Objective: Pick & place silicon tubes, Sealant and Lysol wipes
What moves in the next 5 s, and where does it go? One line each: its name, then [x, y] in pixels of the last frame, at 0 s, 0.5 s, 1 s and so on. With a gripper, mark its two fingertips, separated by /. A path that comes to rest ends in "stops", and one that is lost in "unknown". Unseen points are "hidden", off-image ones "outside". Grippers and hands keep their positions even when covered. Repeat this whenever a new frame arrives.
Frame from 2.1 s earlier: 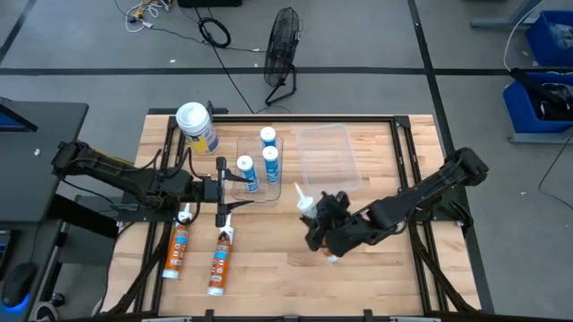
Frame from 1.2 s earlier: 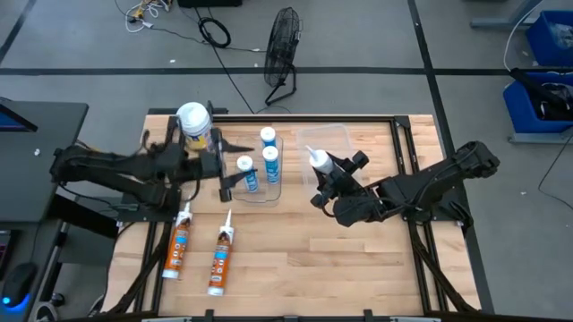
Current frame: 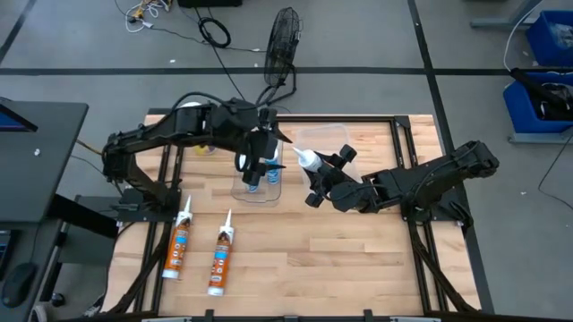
orange sealant tube: [321, 171] [320, 172] [320, 172] [320, 171] [320, 168] [320, 162] [318, 151] [317, 140] [314, 138] [311, 142] [308, 146]
robot's left gripper: [291, 143]/[285, 166] [302, 147]/[295, 169] [301, 150]/[297, 166] [300, 155]/[299, 158] [300, 154]/[299, 157] [302, 143]/[301, 145] [305, 130]/[304, 133] [305, 124]/[305, 126] [310, 128]/[310, 129] [309, 135]/[309, 136] [309, 134]/[309, 135]
robot's right gripper: [304, 166]/[312, 153] [302, 167]/[311, 154] [301, 168]/[310, 155] [301, 168]/[310, 155] [301, 167]/[310, 154] [305, 157]/[317, 143] [315, 157]/[327, 143] [325, 175]/[337, 160] [334, 183]/[346, 167] [338, 182]/[350, 167] [338, 182]/[351, 168]

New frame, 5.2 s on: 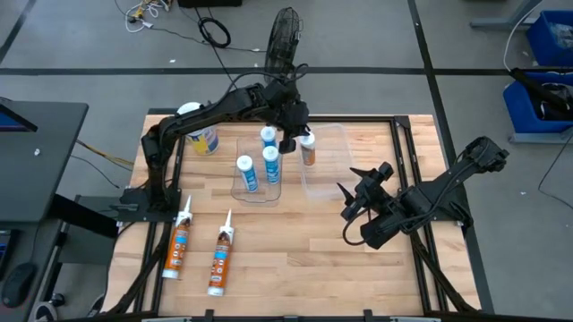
robot's left gripper: [309, 131]/[308, 134] [311, 124]/[311, 127] [314, 111]/[315, 118] [298, 111]/[298, 119] [272, 159]/[273, 166] [254, 190]/[257, 197] [229, 229]/[233, 234] [219, 257]/[230, 266] [211, 267]/[225, 275] [213, 275]/[228, 283] [213, 275]/[225, 284]
robot's right gripper: [338, 183]/[350, 169] [337, 183]/[350, 169] [337, 184]/[349, 170] [336, 185]/[349, 171] [338, 184]/[350, 170] [337, 186]/[349, 171] [337, 192]/[349, 177] [337, 193]/[348, 177] stops

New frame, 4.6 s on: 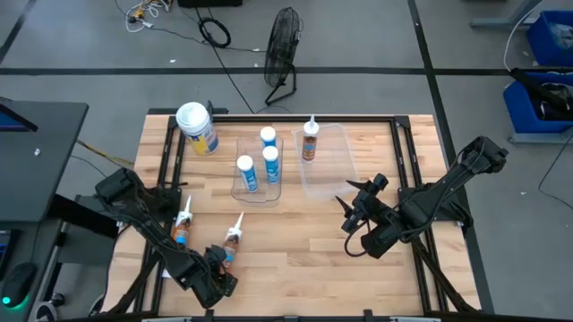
orange sealant tube: [227, 258] [229, 257] [247, 253] [266, 247] [288, 237] [297, 229] [299, 229] [301, 230] [302, 228] [310, 220] [323, 191]
robot's left gripper: [213, 276]/[228, 284] [214, 275]/[224, 283] [230, 269]/[238, 278] [255, 256]/[261, 267] [285, 237]/[289, 251] [294, 224]/[298, 238] [294, 226]/[298, 240] [295, 228]/[298, 242] [295, 227]/[298, 241] [295, 220]/[301, 242] [286, 219]/[291, 241]
robot's right gripper: [336, 197]/[347, 182] [336, 197]/[347, 182] [333, 203]/[343, 188] [331, 221]/[337, 203] [338, 226]/[341, 210] [339, 215]/[343, 201] [327, 217]/[331, 204] [326, 218]/[328, 209] [329, 216]/[329, 214] [329, 214]/[329, 213] [345, 188]/[345, 186]

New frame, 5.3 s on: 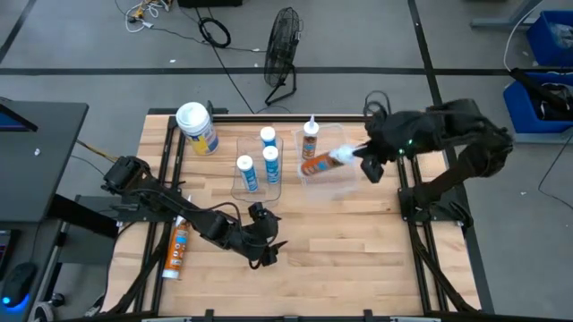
orange sealant tube: [329, 160] [318, 150] [315, 151] [328, 158] stops
robot's left gripper: [281, 219]/[287, 241] [281, 219]/[287, 241] [281, 217]/[288, 239] [282, 213]/[289, 234] [282, 213]/[289, 234] [282, 213]/[289, 234] [282, 213]/[289, 234] [282, 213]/[289, 234] [263, 221]/[270, 241] [227, 211]/[241, 227] [195, 231]/[212, 245]
robot's right gripper: [354, 155]/[355, 154] [337, 141]/[338, 140] [329, 139]/[330, 138] [335, 145]/[336, 144] [338, 149]/[339, 147] [337, 152]/[342, 146] [335, 159]/[343, 148] [343, 157]/[351, 147] [347, 163]/[352, 151] [341, 177]/[343, 160] [335, 184]/[337, 165]

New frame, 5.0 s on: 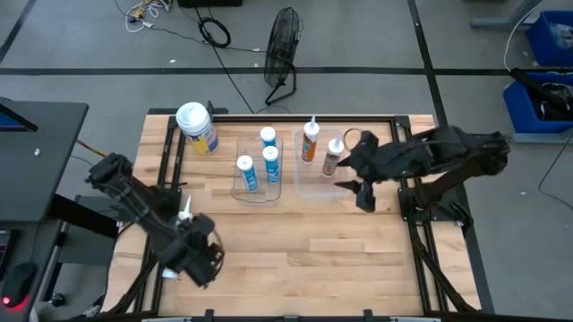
orange sealant tube: [178, 241] [178, 241] [178, 241] [181, 244] [184, 246] [189, 249] [199, 252] [209, 255] [221, 258] [250, 260] [275, 247]
robot's left gripper: [195, 231]/[212, 245] [169, 247]/[190, 255] [176, 247]/[196, 253] [174, 247]/[194, 253] [163, 250]/[184, 255] [182, 256]/[201, 262] [189, 257]/[201, 263] [199, 262]/[208, 269] [214, 264]/[222, 273] [244, 266]/[248, 277] [271, 253]/[273, 265]
robot's right gripper: [335, 184]/[337, 165] [333, 209]/[333, 190] [340, 216]/[339, 197] [339, 215]/[338, 196] [339, 215]/[338, 196] [339, 215]/[338, 195] [339, 215]/[338, 196] [338, 215]/[337, 196] [334, 217]/[333, 197] [329, 224]/[327, 204] [337, 227]/[334, 208]

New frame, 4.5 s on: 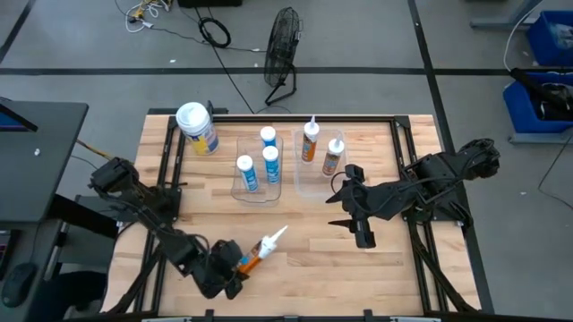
orange sealant tube: [250, 260] [275, 247] [288, 238] [291, 238] [292, 238] [292, 237] [295, 235] [304, 230] [312, 225] [313, 208] [313, 192]
robot's left gripper: [244, 266]/[248, 277] [271, 253]/[273, 265] [287, 242]/[288, 255] [289, 241]/[289, 255] [291, 241]/[291, 254] [291, 241]/[291, 255] [291, 240]/[291, 254] [293, 233]/[293, 248] [286, 234]/[288, 250] [270, 235]/[273, 251] [270, 232]/[274, 248]
robot's right gripper: [329, 224]/[327, 204] [337, 227]/[334, 208] [328, 208]/[328, 190] [321, 218]/[319, 201] [320, 226]/[317, 208] [320, 225]/[318, 213] [319, 221]/[319, 218] [322, 218]/[321, 216] [331, 212]/[330, 210] [341, 200]/[341, 199] [340, 168]/[340, 167]

